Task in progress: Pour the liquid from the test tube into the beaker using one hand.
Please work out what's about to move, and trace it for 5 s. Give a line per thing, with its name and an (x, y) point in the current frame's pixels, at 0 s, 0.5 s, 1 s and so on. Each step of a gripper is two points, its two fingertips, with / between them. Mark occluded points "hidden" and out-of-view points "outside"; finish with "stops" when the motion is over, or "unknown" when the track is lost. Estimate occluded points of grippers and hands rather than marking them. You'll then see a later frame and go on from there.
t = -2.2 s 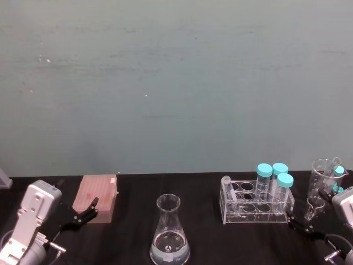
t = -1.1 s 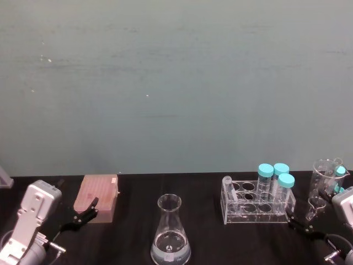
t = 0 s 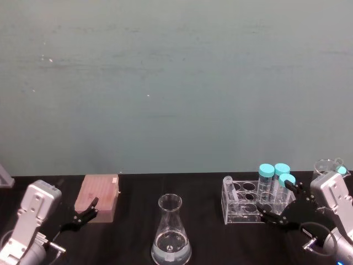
right gripper: (258, 204)/(286, 182) (247, 195)/(273, 173) (239, 193)/(263, 171) (232, 191)/(254, 169) (226, 191)/(246, 169) (221, 195)/(242, 172) (217, 198)/(238, 175) (216, 199)/(236, 176) (217, 197)/(234, 178) (220, 194)/(233, 181) (223, 191)/(231, 184)

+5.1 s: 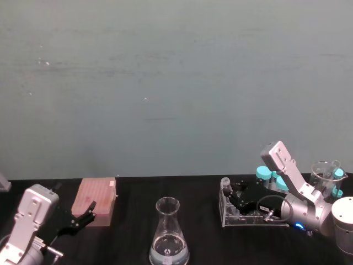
clear plastic test tube: (229, 197) (229, 187) (229, 175) (225, 166) (216, 164) (208, 163) (202, 166) (198, 171) (194, 175) (194, 176) (192, 177)
right gripper: (224, 190)/(231, 185) (223, 180)/(230, 174) (222, 168)/(229, 161) (217, 159)/(225, 151) (206, 159)/(213, 150) (195, 162)/(201, 153) (188, 167)/(193, 156) (185, 175)/(187, 163) (184, 182)/(183, 170) (186, 184)/(183, 172) (186, 187)/(182, 175)

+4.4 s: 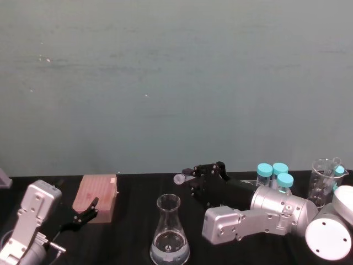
clear plastic test tube: (195, 176) (193, 177) (191, 178) (190, 177) (187, 177) (186, 176) (188, 174) (188, 173) (188, 170) (188, 170) (199, 168)
right gripper: (186, 183)/(184, 171) (186, 187)/(182, 175) (185, 189)/(181, 177) (184, 190)/(181, 177) (181, 189)/(177, 178) (180, 188)/(177, 177) (181, 187)/(177, 175) (182, 186)/(177, 175) (182, 184)/(178, 173) (182, 185)/(178, 174) (190, 174)/(191, 163)

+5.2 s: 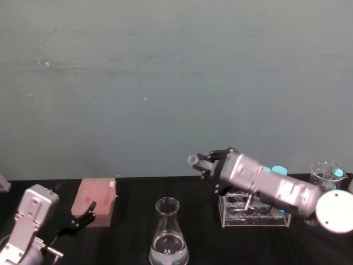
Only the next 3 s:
clear plastic test tube: (206, 166) (232, 161) (232, 170) (232, 179) (232, 185) (233, 190) (233, 195)
right gripper: (194, 166)/(199, 155) (222, 155)/(229, 146) (224, 163)/(231, 156) (225, 172)/(233, 165) (225, 176)/(232, 169) (224, 180)/(231, 171) (223, 183)/(230, 173)

